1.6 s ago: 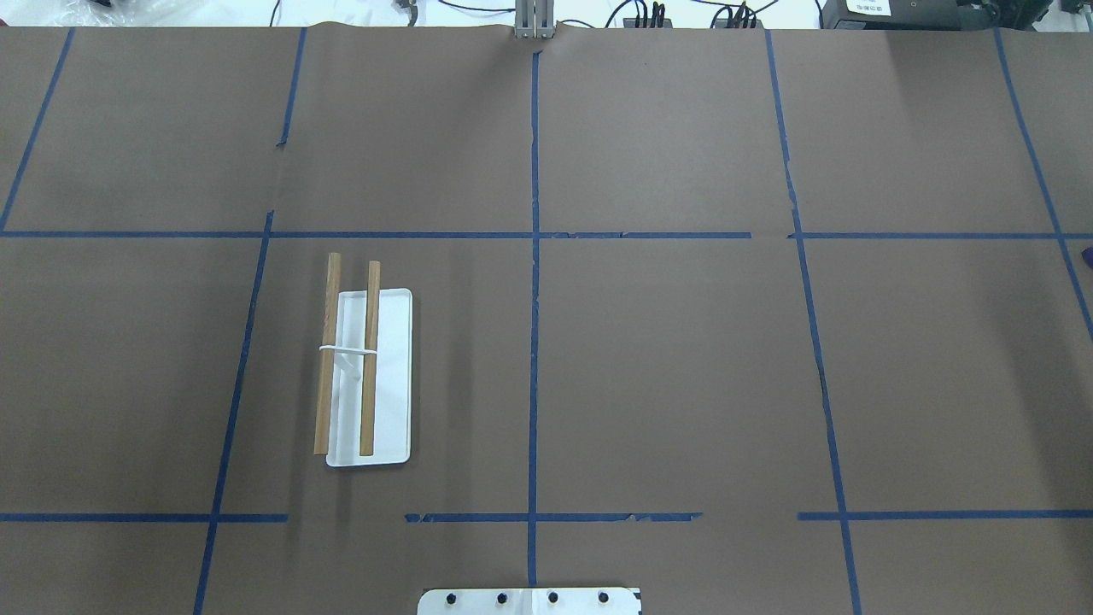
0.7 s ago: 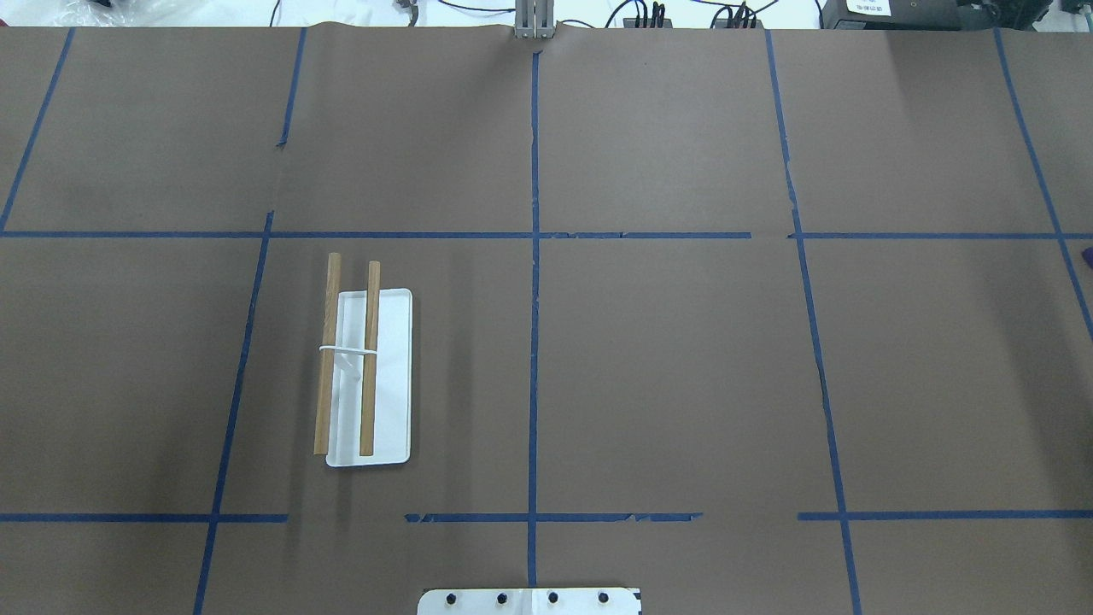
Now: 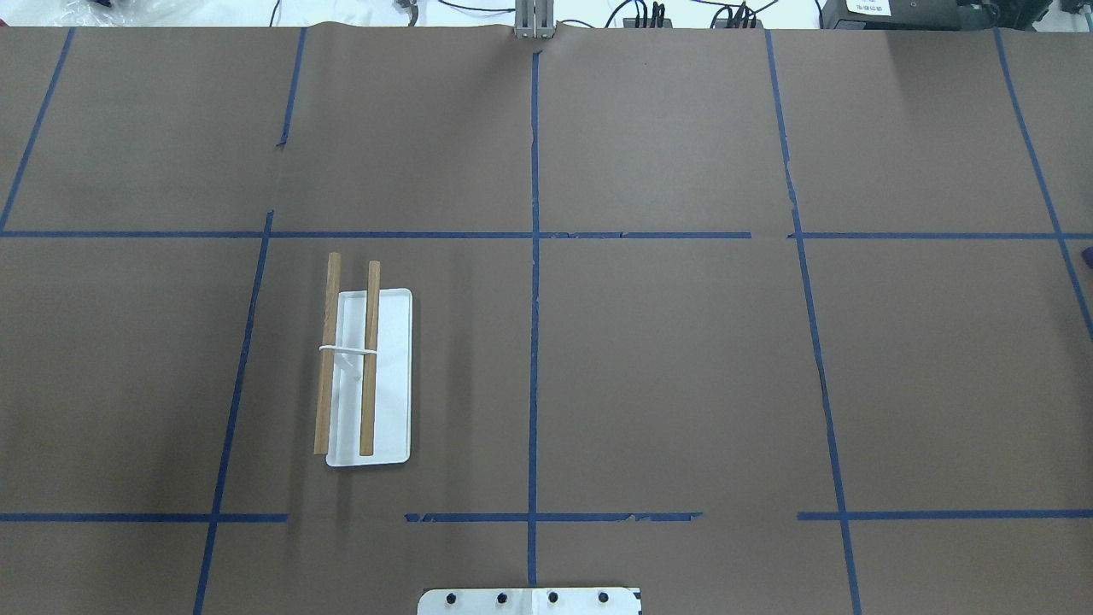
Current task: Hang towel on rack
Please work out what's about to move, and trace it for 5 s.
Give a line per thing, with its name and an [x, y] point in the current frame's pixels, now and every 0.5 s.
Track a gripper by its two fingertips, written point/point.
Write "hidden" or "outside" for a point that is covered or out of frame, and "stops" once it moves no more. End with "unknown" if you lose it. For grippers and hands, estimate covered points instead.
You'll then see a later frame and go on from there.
purple towel: [1090, 258] [1090, 258] [1090, 258] [1090, 258] [1088, 254] [1084, 244] [1077, 213] [1052, 138] [941, 114] [759, 108] [681, 152]
robot's left gripper: outside outside outside outside outside outside outside outside outside outside/[38, 89] [194, 88]/[251, 80]
robot's right gripper: outside outside outside outside outside outside outside outside [957, 84]/[962, 83] [775, 90]/[781, 89] [639, 172]/[645, 169]

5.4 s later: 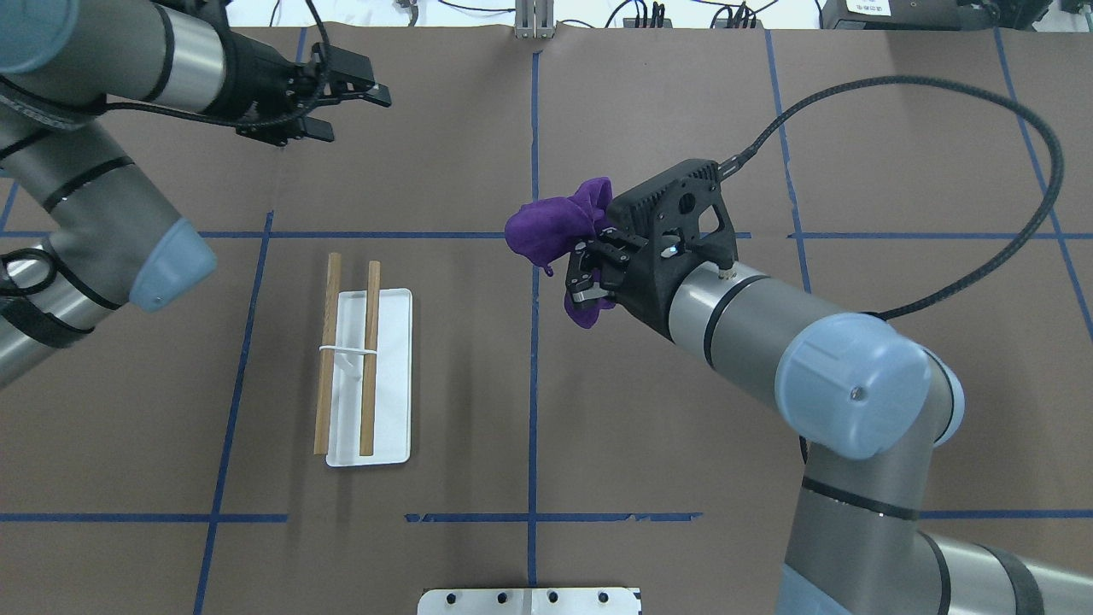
purple towel: [567, 241] [551, 251] [543, 252] [540, 250] [539, 247] [536, 248] [520, 264] [511, 272] [506, 275] [489, 287] [459, 304]
robot's left gripper: [336, 132]/[389, 100] [439, 195]/[492, 150] [486, 225]/[539, 183] [502, 240]/[549, 204] [530, 229]/[532, 227] [531, 224]/[533, 223] [528, 209]/[530, 208] [530, 201]/[531, 200] [519, 158]/[521, 157] [490, 148]/[492, 147] [450, 234]/[452, 232]
robot's right gripper: [579, 234]/[585, 231] [557, 252]/[564, 248] [553, 252]/[560, 248] [552, 250]/[559, 246] [553, 248]/[560, 245] [549, 249]/[565, 240] [601, 295]/[665, 256] [779, 342]/[847, 297] [976, 285]/[1055, 255] outside outside

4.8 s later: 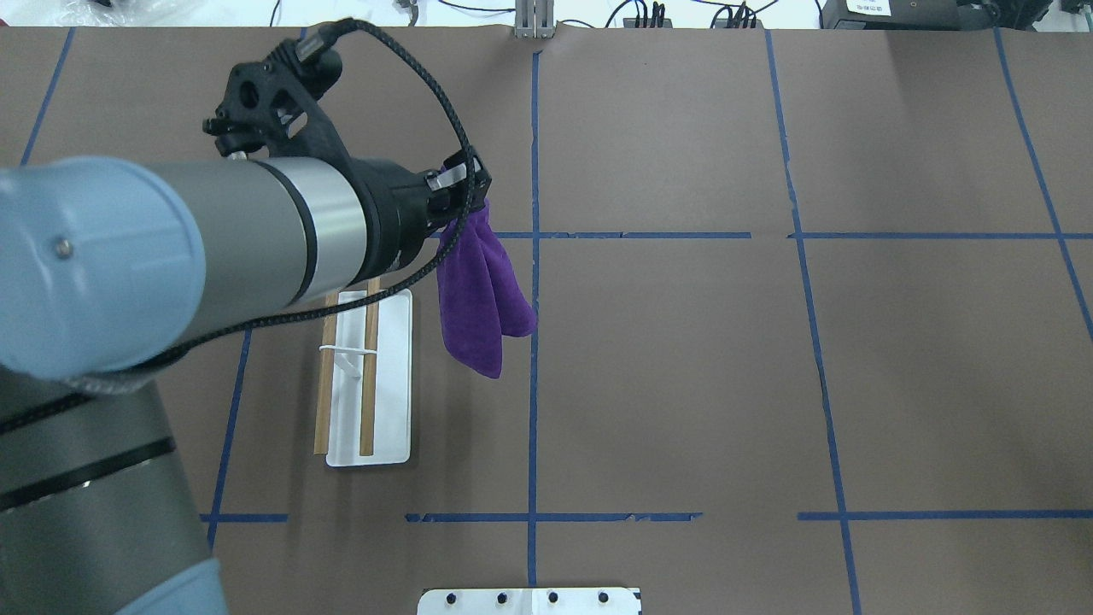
purple towel: [480, 294] [435, 316] [391, 338] [347, 360] [338, 359] [344, 360] [364, 362] stops
robot's left gripper: [474, 198]/[476, 197] [418, 248]/[420, 246] [326, 277]/[328, 276] [246, 304]/[248, 303] [215, 313]/[217, 312] [200, 322]/[205, 321] [159, 328]/[238, 318] [134, 302]/[222, 311] [76, 219]/[161, 247] outside/[30, 190] outside

